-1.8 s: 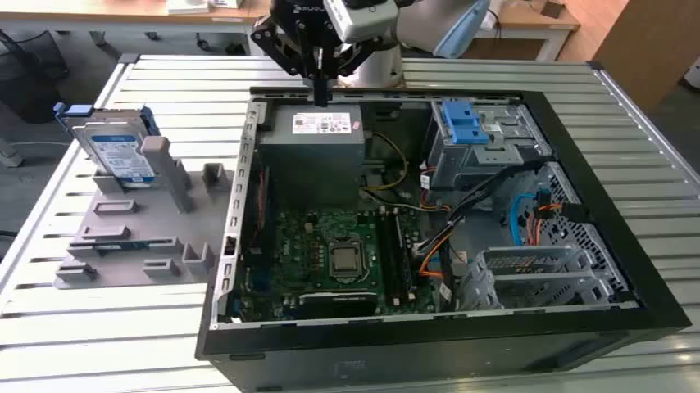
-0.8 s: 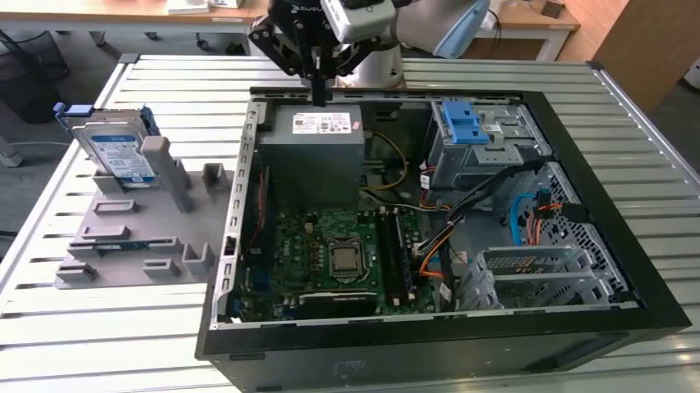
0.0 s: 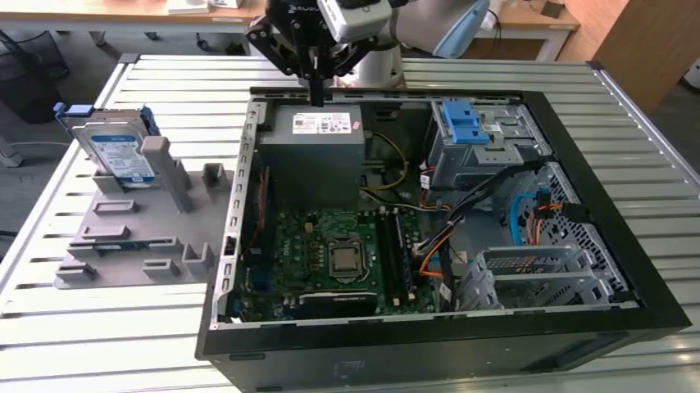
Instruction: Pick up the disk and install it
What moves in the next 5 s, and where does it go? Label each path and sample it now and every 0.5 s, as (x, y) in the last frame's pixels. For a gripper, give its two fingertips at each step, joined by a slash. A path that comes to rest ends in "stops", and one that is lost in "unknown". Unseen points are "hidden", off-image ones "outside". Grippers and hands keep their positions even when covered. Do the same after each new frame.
gripper: (320, 103)/(319, 103) (317, 103)/(316, 103) (315, 103)/(314, 103) (313, 103)/(313, 103) (312, 103)/(311, 103) (310, 103)/(309, 103) (308, 103)/(308, 103) (306, 103)/(306, 103) (304, 103)/(304, 103) (302, 103)/(302, 103) (298, 103)/(297, 103)

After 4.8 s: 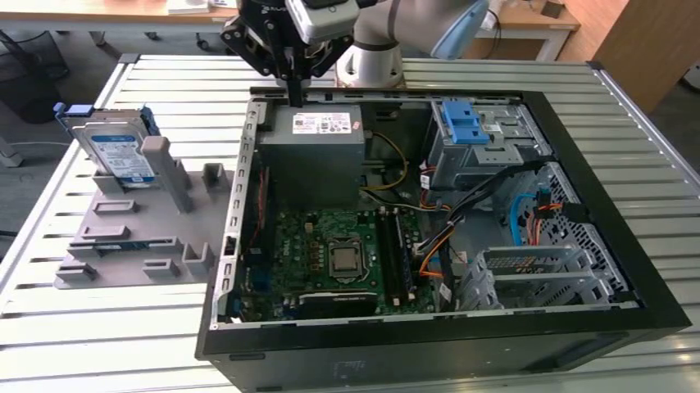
gripper: (300, 103)/(299, 103) (295, 103)/(294, 103) (290, 101)/(289, 101) (285, 100)/(285, 100) (282, 99)/(282, 99) (280, 97)/(280, 97) (276, 97)/(276, 97) (273, 97)/(273, 97) (271, 97)/(271, 97) (262, 97)/(261, 97) (251, 97)/(251, 97)

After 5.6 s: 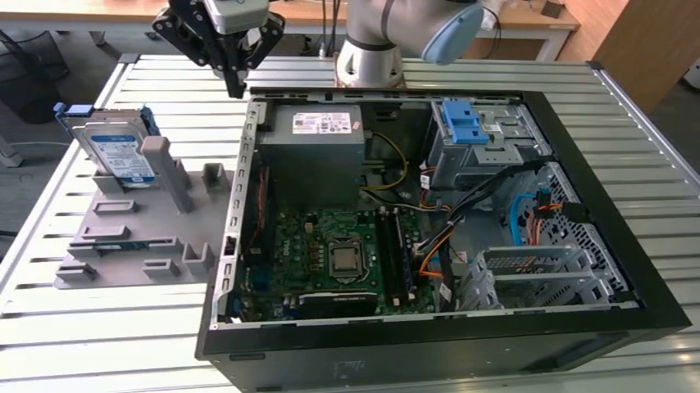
gripper: (241, 95)/(240, 95) (239, 94)/(239, 94) (239, 94)/(238, 94) (236, 94)/(235, 94) (231, 94)/(231, 94) (226, 93)/(226, 93) (221, 93)/(220, 93) (215, 92)/(215, 92) (210, 91)/(209, 91) (205, 91)/(204, 91) (201, 90)/(200, 90)

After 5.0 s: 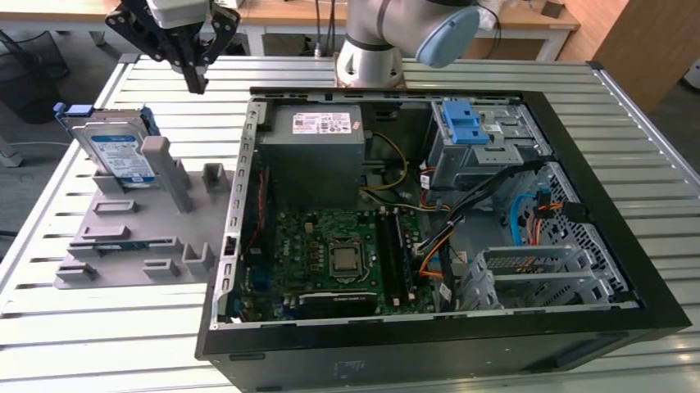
gripper: (201, 90)/(200, 90) (196, 90)/(196, 90) (193, 89)/(192, 89) (189, 89)/(189, 89) (186, 89)/(185, 88) (182, 88)/(182, 88) (179, 88)/(178, 87) (175, 87)/(175, 87) (172, 86)/(171, 86) (168, 86)/(168, 86) (165, 85)/(164, 85)

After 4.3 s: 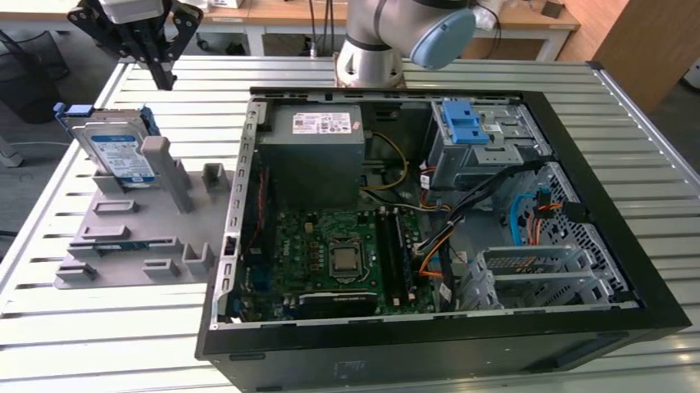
gripper: (169, 86)/(169, 86) (166, 86)/(165, 86) (163, 85)/(162, 85) (157, 84)/(157, 84) (149, 85)/(148, 85) (141, 86)/(140, 86) (132, 86)/(131, 86) (128, 87)/(127, 87) (128, 87)/(127, 87) (123, 86)/(122, 86) (111, 86)/(111, 86)

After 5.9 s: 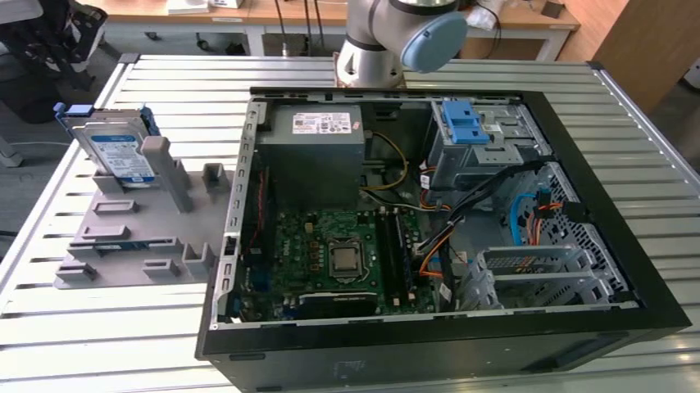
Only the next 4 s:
gripper: (86, 87)/(86, 87) (76, 86)/(76, 86) (66, 86)/(65, 86) (60, 86)/(59, 86) stops

